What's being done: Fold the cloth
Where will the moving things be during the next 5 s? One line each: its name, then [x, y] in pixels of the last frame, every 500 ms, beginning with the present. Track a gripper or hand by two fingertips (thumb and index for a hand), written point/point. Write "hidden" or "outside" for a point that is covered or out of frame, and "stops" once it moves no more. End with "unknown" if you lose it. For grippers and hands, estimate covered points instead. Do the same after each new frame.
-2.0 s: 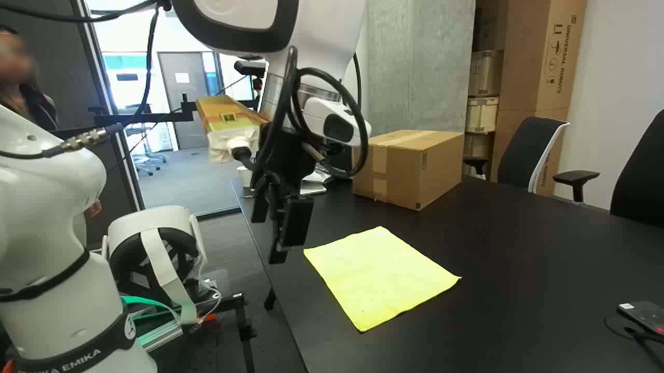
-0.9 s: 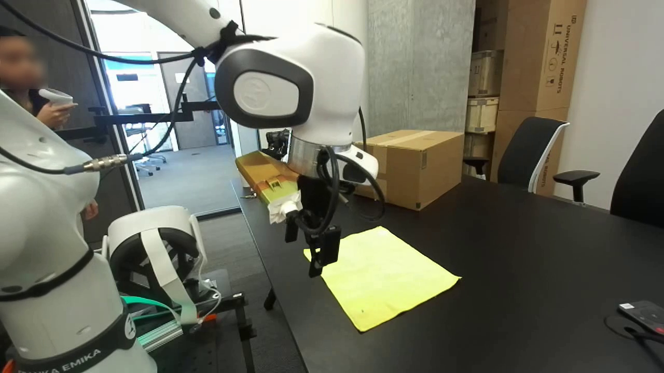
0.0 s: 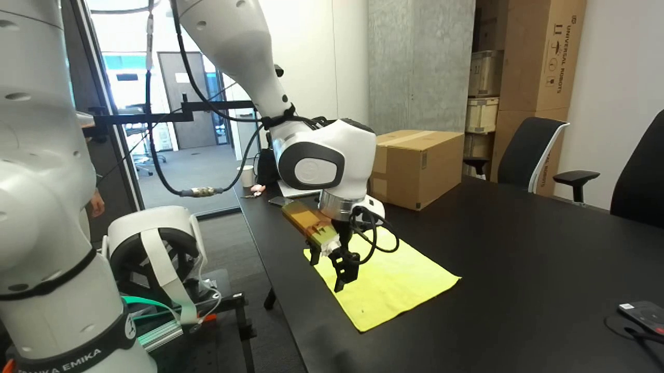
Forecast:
hand on the right: [98, 209]/[94, 217] [95, 211]/[92, 219] [92, 211]/[88, 219] [92, 211]/[88, 219] [92, 211]/[88, 219] [92, 212]/[87, 220] [93, 212]/[88, 220] [96, 211]/[93, 218] [101, 209]/[99, 216] [105, 207]/[103, 214] [109, 208]/[111, 214]
gripper: [338, 290]/[315, 266] [340, 303]/[319, 279] [352, 314]/[329, 290] [363, 319]/[340, 296] [375, 329]/[351, 304] [380, 333]/[356, 307] [385, 343]/[362, 314] [381, 341]/[363, 318] [372, 332]/[361, 318] [361, 318]/[359, 315] [368, 304]/[366, 301]

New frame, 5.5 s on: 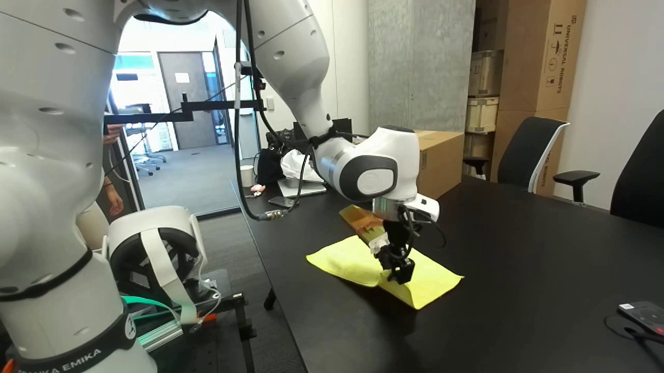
yellow cloth: [386, 268] [390, 266] [394, 263] [397, 261] stops
hand on the left: [114, 123]/[122, 126] [123, 129]/[132, 133] [133, 135]/[141, 139] [141, 141]/[149, 145] outside outside outside outside [120, 124]/[130, 127] [126, 124]/[135, 127] [130, 124]/[140, 128]
gripper: [392, 284]/[389, 281] [412, 270]/[409, 267] [418, 262]/[415, 260] [433, 261]/[430, 258] [440, 265]/[437, 262] [447, 266]/[430, 253] [437, 261]/[413, 244] [391, 264]/[370, 247] [361, 269]/[342, 253] [350, 268]/[332, 252] [344, 261]/[326, 246]

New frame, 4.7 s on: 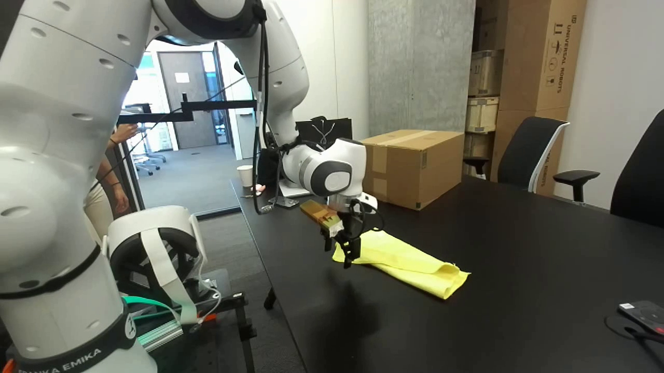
hand on the left: [129, 123]/[138, 127] [131, 124]/[141, 128] [134, 124]/[143, 128] [136, 124]/[145, 128] [136, 124]/[145, 128] [134, 123]/[142, 126] [134, 122]/[142, 126] [138, 121]/[146, 125] [144, 120]/[154, 123] [152, 120]/[160, 123] [159, 121]/[166, 124]
gripper: [347, 267]/[329, 252] [344, 258]/[326, 244] [342, 260]/[325, 245] [342, 263]/[324, 249] [345, 263]/[327, 250] [347, 263]/[333, 254] [341, 257]/[338, 255] [342, 254]/[339, 252] [347, 245]/[345, 244] [355, 239]/[353, 238] [363, 234]/[360, 233]

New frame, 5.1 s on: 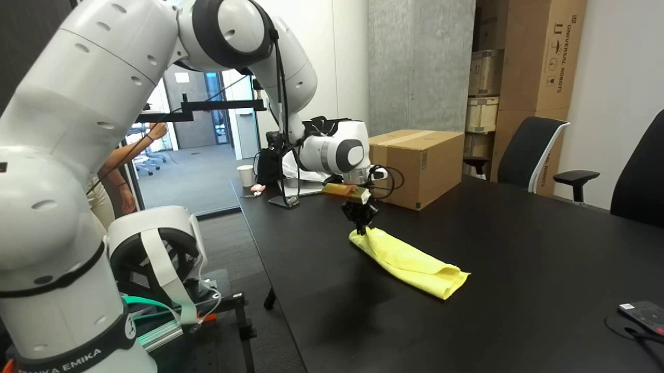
yellow cloth: [408, 262] [409, 262] [405, 259] [401, 255] stops
hand on the left: [160, 121]/[167, 124] [169, 120]/[178, 124] [174, 121]/[182, 125] [179, 121]/[186, 126] [178, 124]/[186, 128] [172, 126]/[179, 130] [173, 128]/[180, 134] [178, 128]/[187, 133] outside outside outside
gripper: [364, 234]/[361, 233] [366, 232]/[363, 232] [369, 221]/[366, 221] [366, 219]/[363, 219] [369, 223]/[366, 223] [377, 214]/[374, 214] [381, 215]/[378, 215] [390, 215]/[374, 214] [400, 221]/[378, 220] [391, 232]/[366, 229] [360, 234]/[336, 224]

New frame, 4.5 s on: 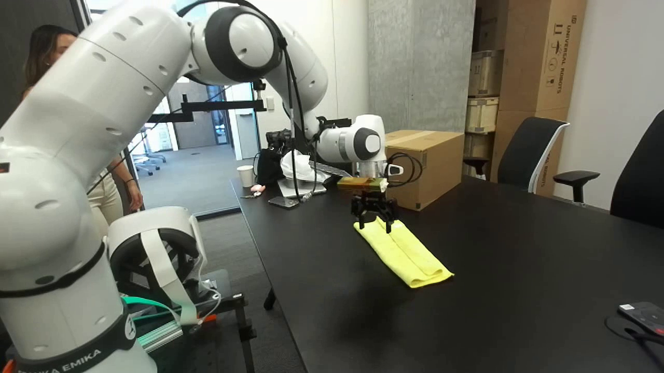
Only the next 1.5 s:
hand on the right: [132, 203]/[135, 210] [128, 204]/[131, 211] [125, 204]/[127, 211] [114, 207]/[116, 215]
gripper: [390, 232]/[365, 229] [357, 234]/[334, 224] [315, 240]/[303, 218] [285, 284]/[275, 254]

